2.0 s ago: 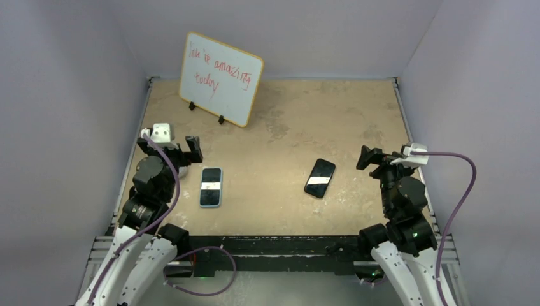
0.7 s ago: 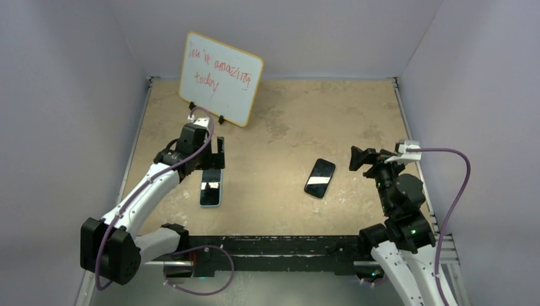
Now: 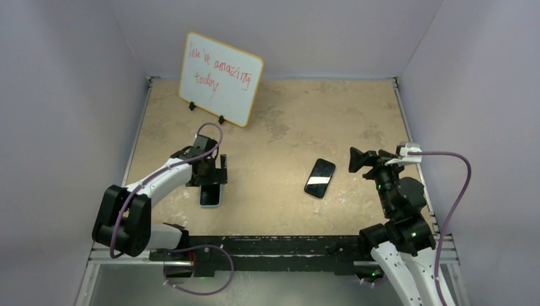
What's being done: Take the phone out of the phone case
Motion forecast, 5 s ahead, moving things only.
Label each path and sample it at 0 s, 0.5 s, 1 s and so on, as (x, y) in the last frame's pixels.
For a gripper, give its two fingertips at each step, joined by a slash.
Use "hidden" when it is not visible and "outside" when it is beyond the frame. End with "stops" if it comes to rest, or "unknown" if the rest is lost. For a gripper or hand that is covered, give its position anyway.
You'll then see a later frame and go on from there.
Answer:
black phone: (211, 187) (211, 187) (214, 187) (231, 181) (244, 173) (248, 164) (248, 167) (247, 169) (249, 170) stops
light blue phone case: (211, 187) (211, 187) (214, 188) (231, 181) (245, 173) (249, 164) (249, 167) (248, 169) (250, 170) stops
robot's left gripper: (199, 184)/(224, 182) (200, 184)/(224, 183) (206, 184)/(226, 184) (226, 175)/(244, 174) (238, 168)/(254, 163) (242, 163)/(256, 156) (241, 168)/(254, 159) (240, 169)/(253, 161) (233, 165)/(246, 160) (238, 169)/(246, 170) (244, 173)/(249, 172)
robot's right gripper: (352, 147)/(378, 149) (351, 146)/(377, 148) (344, 148)/(370, 148) (315, 157)/(336, 159) (299, 167)/(315, 167) (273, 177)/(288, 173) (251, 181)/(266, 175) (249, 181)/(252, 180) (251, 178)/(252, 178) (260, 179)/(260, 179) (258, 181)/(259, 181)

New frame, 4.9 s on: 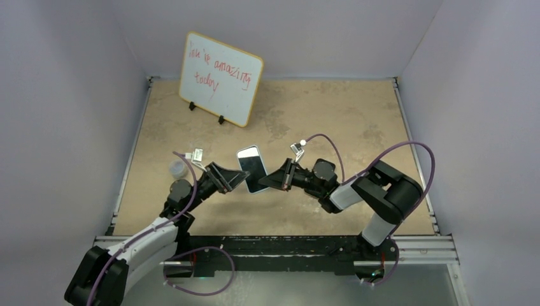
black phone: (253, 169) (252, 167) (251, 165) (247, 163) (244, 162) (245, 162) stops
light blue phone case: (253, 169) (252, 167) (251, 165) (247, 163) (244, 162) (245, 162) stops
robot's left gripper: (244, 173)/(249, 172) (246, 173)/(249, 172) (248, 171)/(249, 170) (249, 169)/(249, 169) (246, 168)/(246, 167) (244, 167)/(244, 167) (246, 168)/(246, 167) (250, 168)/(250, 168) (251, 167)/(251, 167) (253, 166)/(253, 166) (256, 165)/(256, 165)

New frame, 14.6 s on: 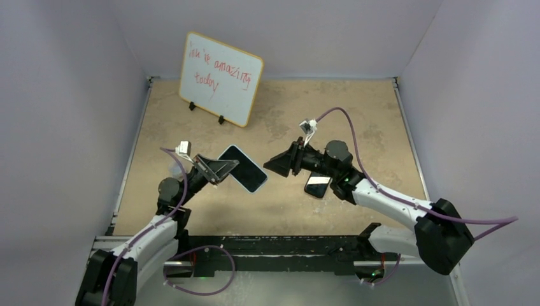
black phone: (243, 169) (242, 167) (241, 165) (240, 163) (238, 161) stops
light blue phone case: (243, 169) (242, 167) (241, 165) (240, 163) (238, 161) stops
robot's left gripper: (238, 161)/(238, 161) (228, 151)/(227, 151) (226, 150)/(226, 149) (225, 149)/(225, 148) (225, 149)/(225, 148) (225, 149)/(224, 149) (228, 150)/(227, 149) (232, 150)/(232, 149) stops
robot's right gripper: (264, 164)/(270, 160) (259, 172)/(265, 168) (248, 180)/(252, 176) (243, 175)/(245, 172) (243, 175)/(244, 174) (243, 177)/(243, 175) (244, 180)/(244, 178) (246, 183)/(246, 183) (245, 188)/(247, 179) (243, 184)/(244, 180) (244, 185)/(244, 184)

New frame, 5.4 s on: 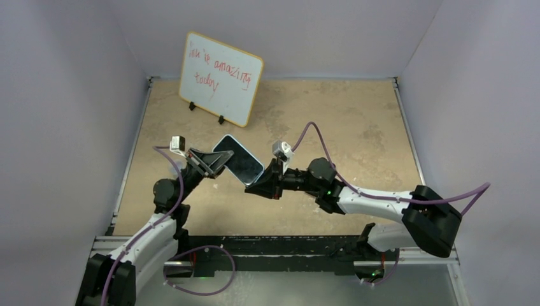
robot's right gripper: (245, 187)/(245, 185) (245, 184)/(245, 182) (244, 181)/(244, 180) (255, 183)/(257, 175) (259, 184)/(261, 173) (262, 185)/(263, 173) (263, 178)/(264, 174) (262, 177)/(262, 177) (263, 173)/(264, 171) (271, 175)/(273, 168) (270, 173)/(270, 166)

